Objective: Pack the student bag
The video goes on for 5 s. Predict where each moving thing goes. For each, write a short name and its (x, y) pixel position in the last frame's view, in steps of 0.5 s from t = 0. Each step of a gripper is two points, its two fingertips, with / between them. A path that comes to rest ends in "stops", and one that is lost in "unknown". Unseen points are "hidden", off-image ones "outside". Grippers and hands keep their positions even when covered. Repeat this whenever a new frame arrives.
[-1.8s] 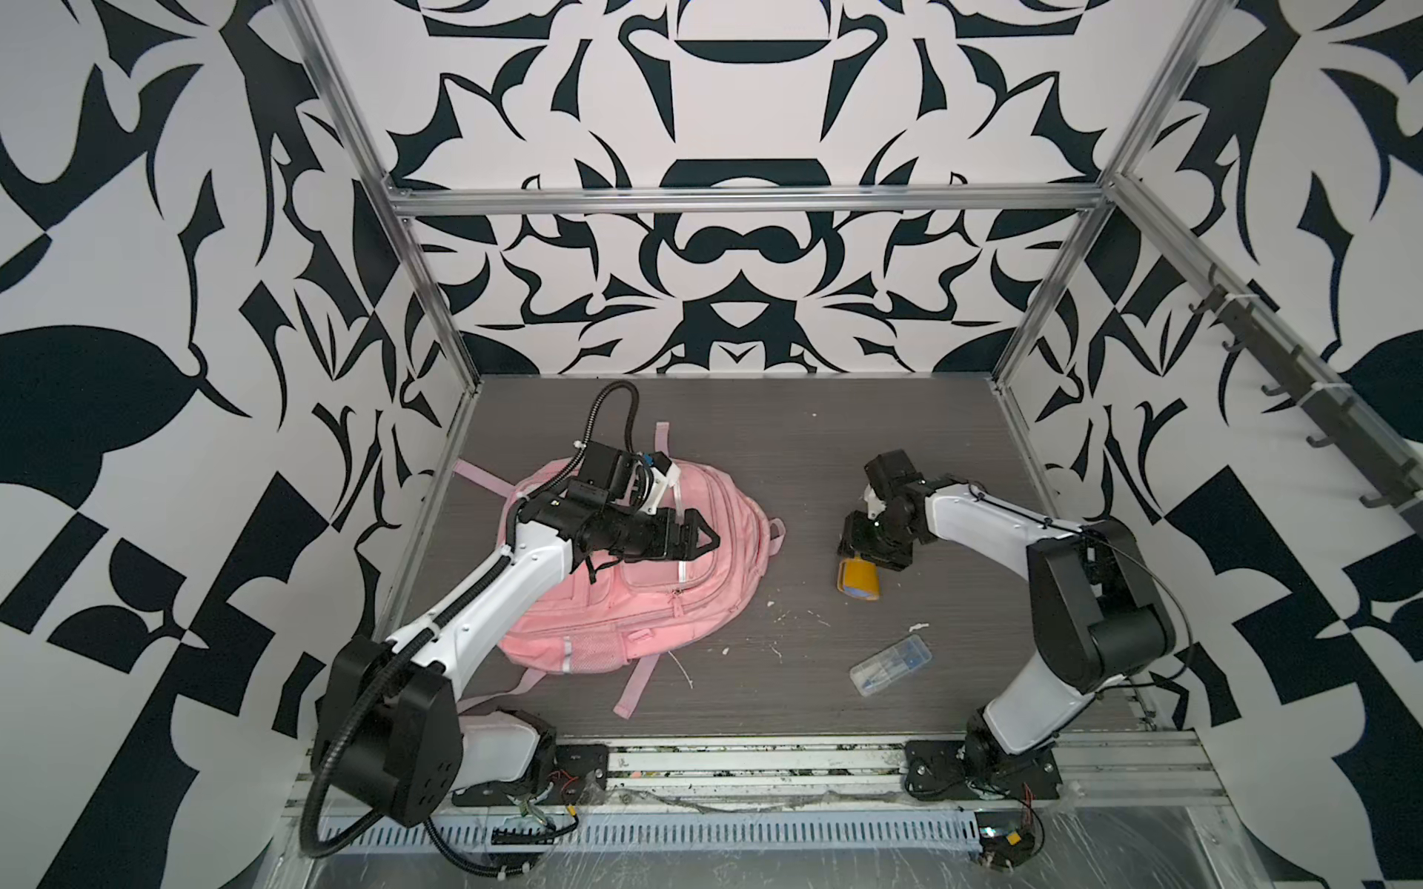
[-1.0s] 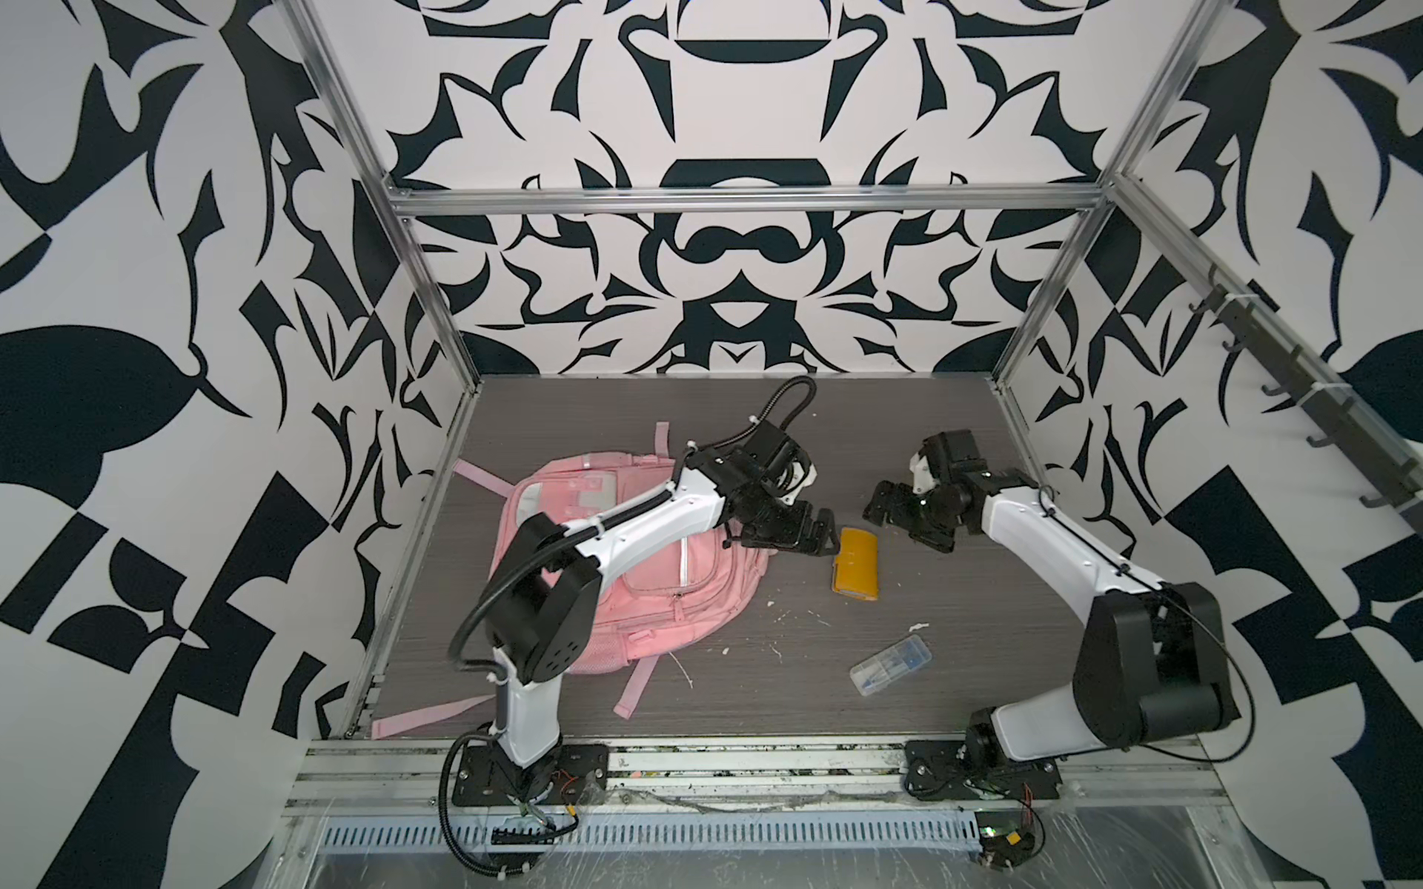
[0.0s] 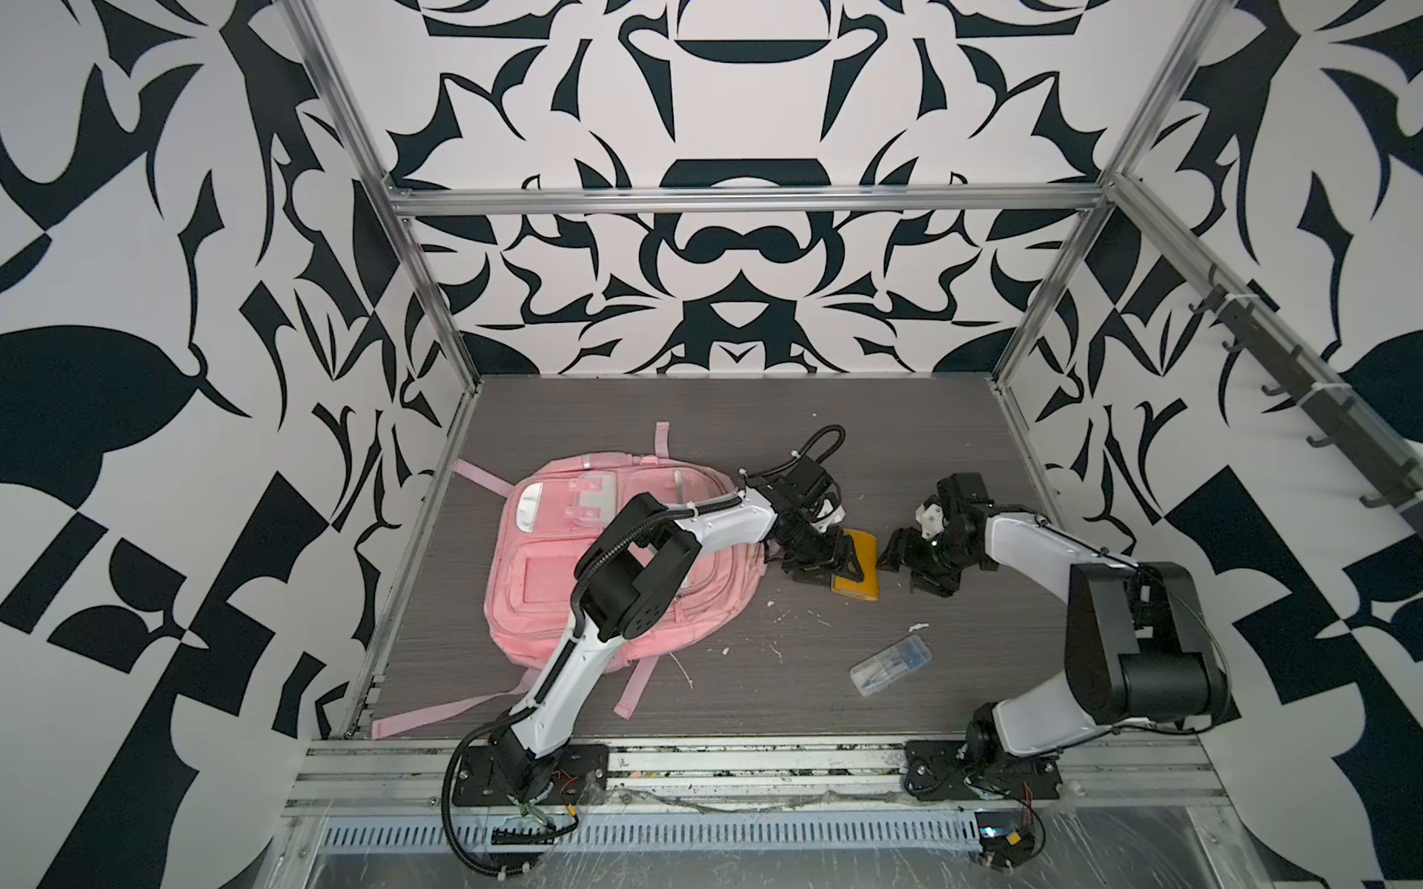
pink backpack: (627, 560) (627, 560) (627, 560) (627, 560) (627, 560) (627, 560) (627, 560) (645, 565) (656, 556) stops
yellow wallet: (856, 565) (854, 558) (832, 531) (806, 497) (779, 462) (793, 469) (818, 487) (807, 502) (774, 502) stops
robot's left gripper: (834, 584)/(863, 580) (847, 576)/(850, 575) (820, 535)/(823, 533) (779, 492)/(781, 491) (768, 483)/(771, 483) (713, 496)/(751, 487) (680, 525)/(715, 518) (710, 520)/(712, 520) (703, 486)/(704, 486) stops
robot's right gripper: (878, 567)/(910, 584) (872, 560)/(902, 572) (853, 506)/(884, 523) (786, 467)/(807, 476) (775, 453)/(779, 456) (809, 456)/(812, 457) (819, 484)/(822, 485) (808, 500)/(811, 501) (773, 500)/(775, 501) stops

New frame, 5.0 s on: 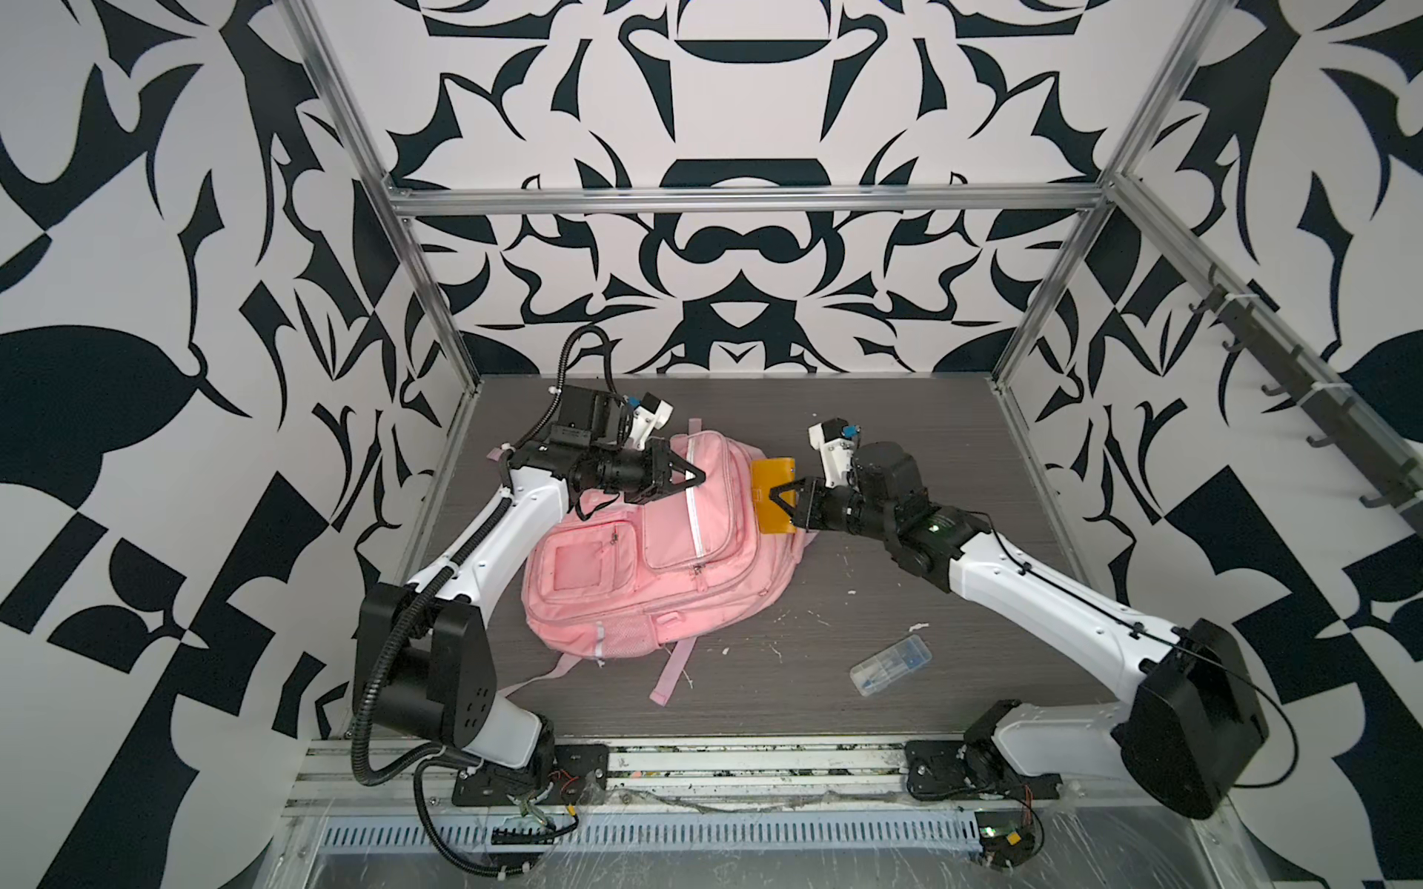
pink backpack: (663, 551) (675, 549) (681, 549) (684, 551) (695, 553) (699, 553) (691, 553) stops
yellow wallet: (774, 496) (762, 472) (747, 489) hidden hidden (745, 509) hidden hidden hidden hidden hidden
robot's left gripper: (705, 480)/(707, 479) (711, 475)/(712, 474) (715, 474)/(716, 474) (727, 478)/(728, 477) (728, 477)/(728, 476) (723, 477)/(723, 477) (733, 488)/(735, 488) (723, 504)/(761, 499) (712, 484)/(758, 492) (714, 490)/(761, 500) (719, 493)/(767, 503)
robot's right gripper: (771, 493)/(774, 494) (764, 468)/(768, 467) (740, 488)/(743, 489) (714, 492)/(726, 498) (710, 484)/(745, 500) (734, 489)/(775, 499) (766, 497)/(815, 508) (869, 584)/(928, 618) (887, 651)/(946, 691) (878, 652)/(929, 685) (894, 652)/(917, 669)

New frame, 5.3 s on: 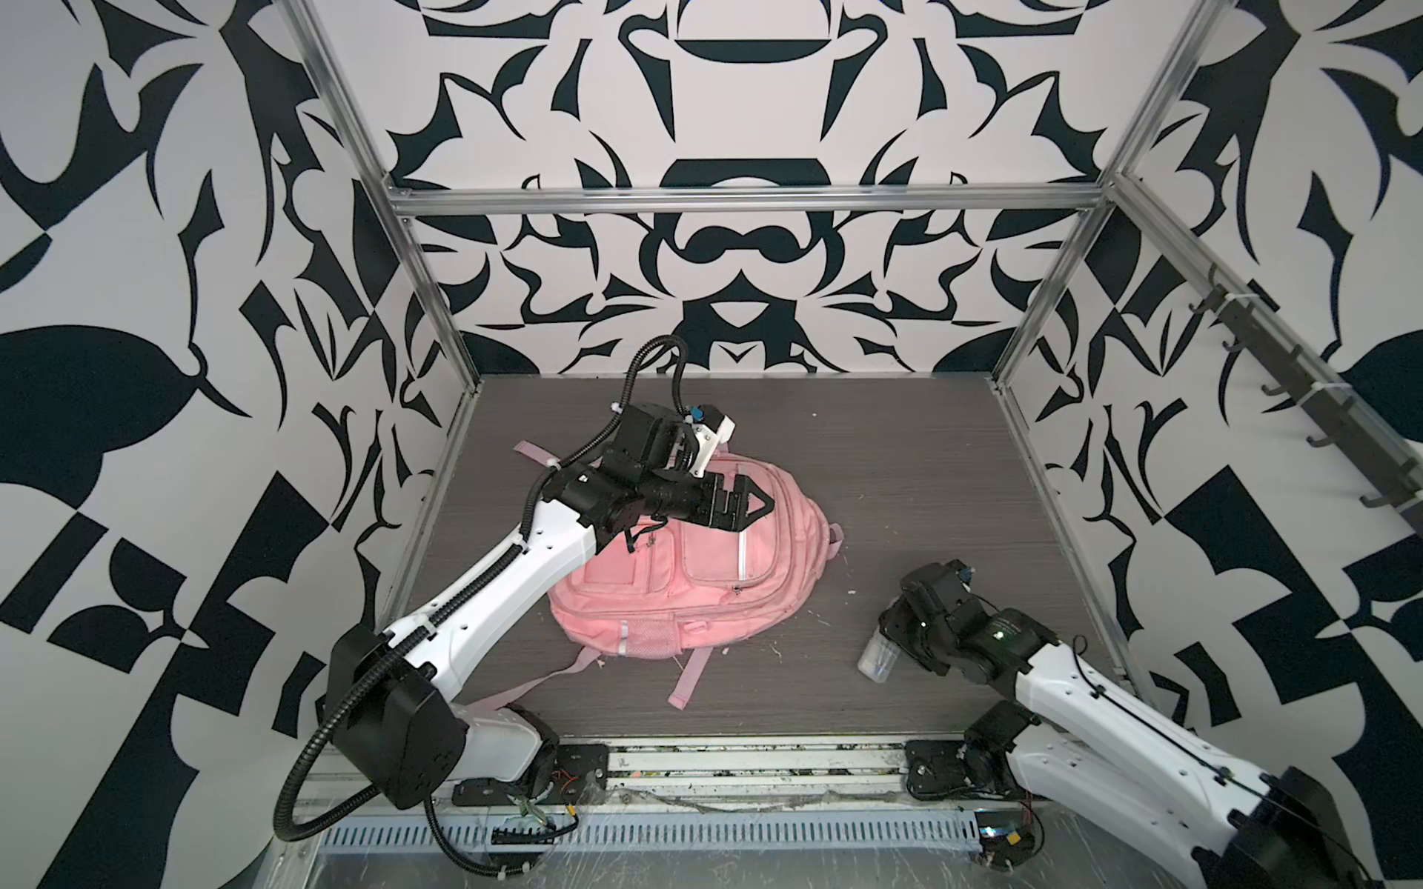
clear plastic case: (887, 645) (863, 583) (838, 522) (814, 460) (799, 453) (788, 440) (785, 423) (794, 427) (838, 460) (873, 489) (870, 500)
robot's left gripper: (728, 499)/(774, 508) (759, 499)/(801, 502) (771, 490)/(809, 492) (795, 489)/(811, 490) (805, 496)/(814, 497) (776, 466)/(781, 464) (779, 453)/(782, 451) (778, 452)/(782, 448) (730, 486)/(756, 473) (746, 520)/(766, 512) (769, 517)/(770, 516)
robot's right gripper: (883, 619)/(903, 635) (834, 467)/(850, 480) (811, 443)/(826, 458) (809, 445)/(822, 461) (811, 451)/(829, 469) (801, 428)/(817, 451) (777, 412)/(780, 423) (773, 416)/(774, 419) (860, 437)/(867, 441) (862, 489)/(870, 493) (859, 501)/(866, 506)

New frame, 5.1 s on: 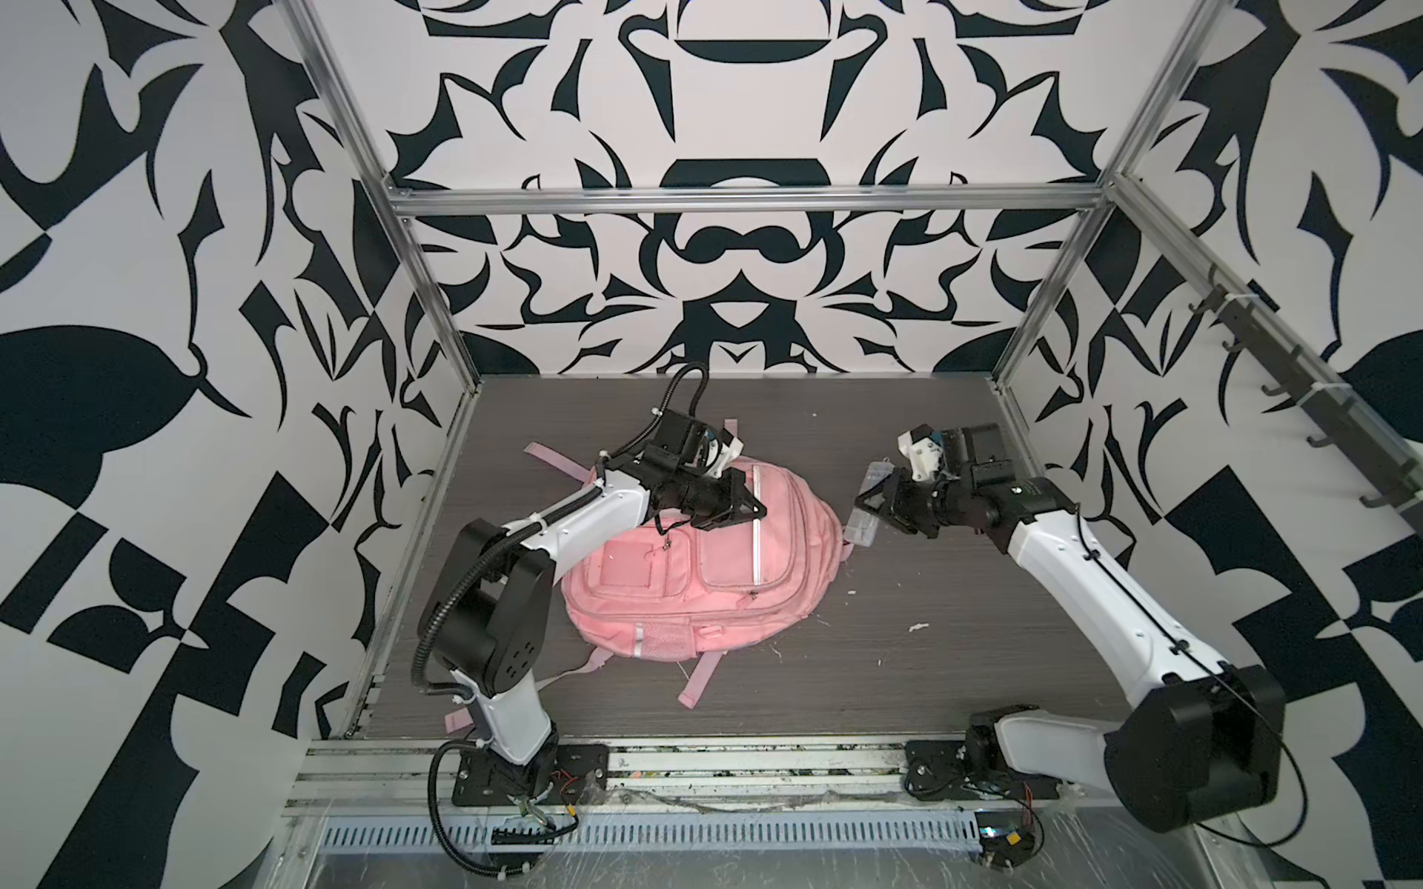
clear plastic case: (869, 502) (829, 496) hidden hidden hidden hidden hidden hidden hidden hidden hidden
robot's left gripper: (766, 515)/(767, 514) (731, 486)/(731, 485) (734, 479)/(734, 478) (732, 473)/(732, 473) (724, 470)/(724, 470) (723, 479)/(723, 478) (713, 489)/(728, 478) (662, 565)/(694, 543) (675, 563)/(696, 544) (697, 559)/(707, 550) (709, 552)/(711, 551)
robot's right gripper: (857, 502)/(864, 506) (813, 497)/(820, 501) (732, 508)/(739, 511) (721, 499)/(741, 507) (736, 492)/(758, 498) (811, 461)/(835, 470) (811, 494)/(837, 496) (745, 577)/(773, 566) (735, 584)/(761, 577) (737, 579)/(760, 574) (747, 572)/(773, 568)

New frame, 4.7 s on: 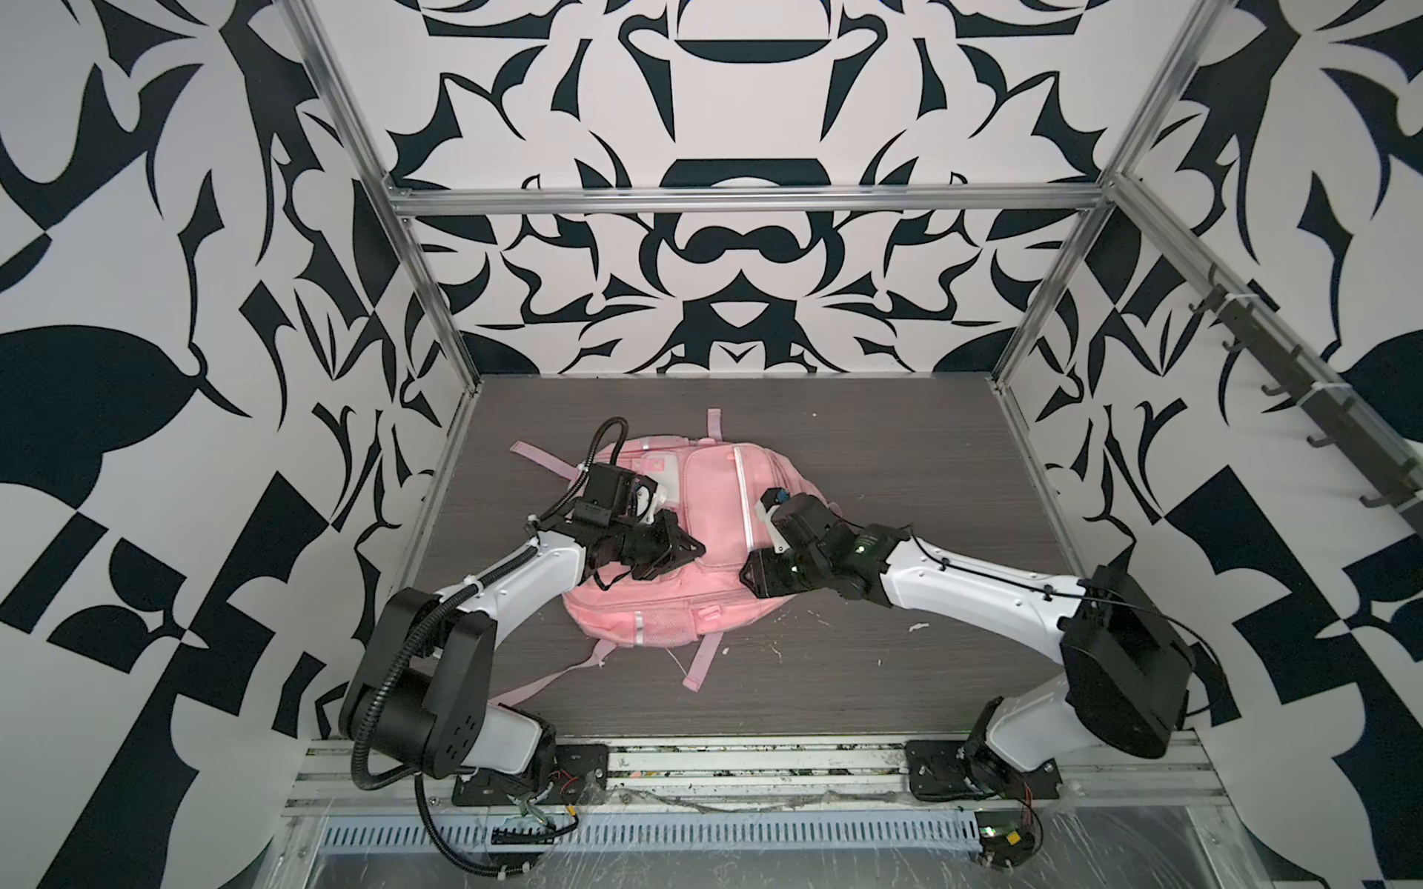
robot's left gripper: (704, 554)/(706, 552) (715, 552)/(717, 550) (721, 549)/(723, 547) (722, 546)/(724, 544) (723, 551)/(725, 550) (697, 534)/(699, 533) (627, 545)/(671, 518) (646, 569)/(665, 547) (657, 558)/(659, 555) (651, 549)/(653, 547) (625, 527)/(635, 515)
robot's right gripper: (741, 576)/(766, 572) (749, 572)/(773, 568) (756, 568)/(768, 567) (768, 564)/(771, 564) (808, 564)/(811, 563) (785, 562)/(788, 561) (722, 588)/(724, 586) (696, 599)/(698, 597) (697, 594)/(699, 592) (730, 571)/(732, 570) (733, 554)/(736, 552)

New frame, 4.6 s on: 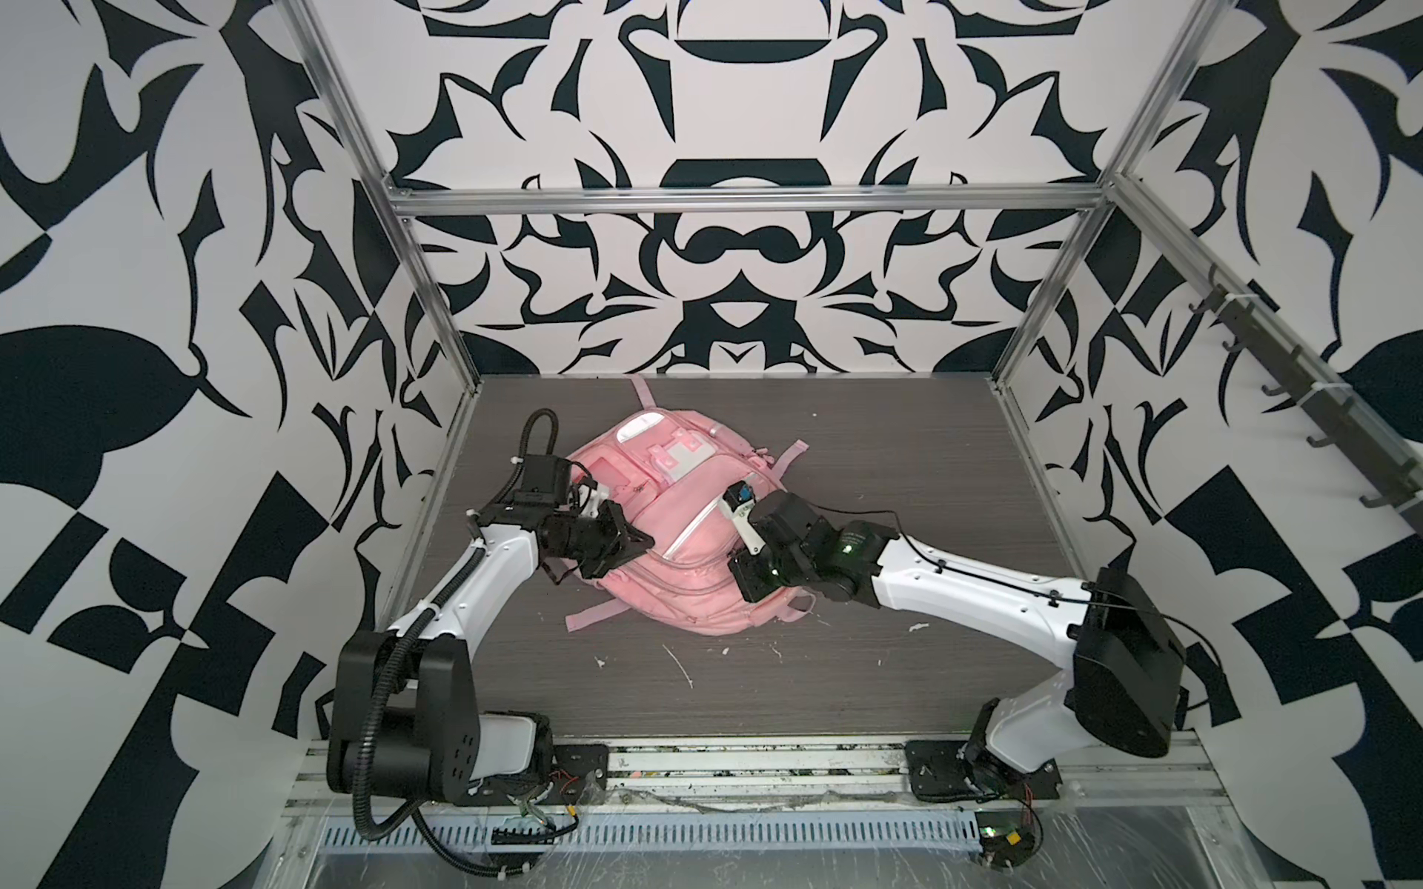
robot's left gripper: (647, 545)/(649, 542) (605, 526)/(628, 496) (629, 590)/(656, 554) (646, 569)/(647, 567) (632, 562)/(635, 560) (609, 563)/(652, 533) (628, 612)/(666, 574) (642, 590)/(660, 569) (646, 568)/(648, 566) stops
robot's right gripper: (736, 564)/(738, 563) (742, 561)/(744, 560) (705, 573)/(707, 571) (688, 582)/(690, 580) (751, 543)/(754, 541) (759, 545)/(761, 544) (687, 580)/(689, 578) (681, 574)/(683, 572) (685, 577)/(688, 575) (714, 566)/(717, 564) (734, 557)/(737, 555)

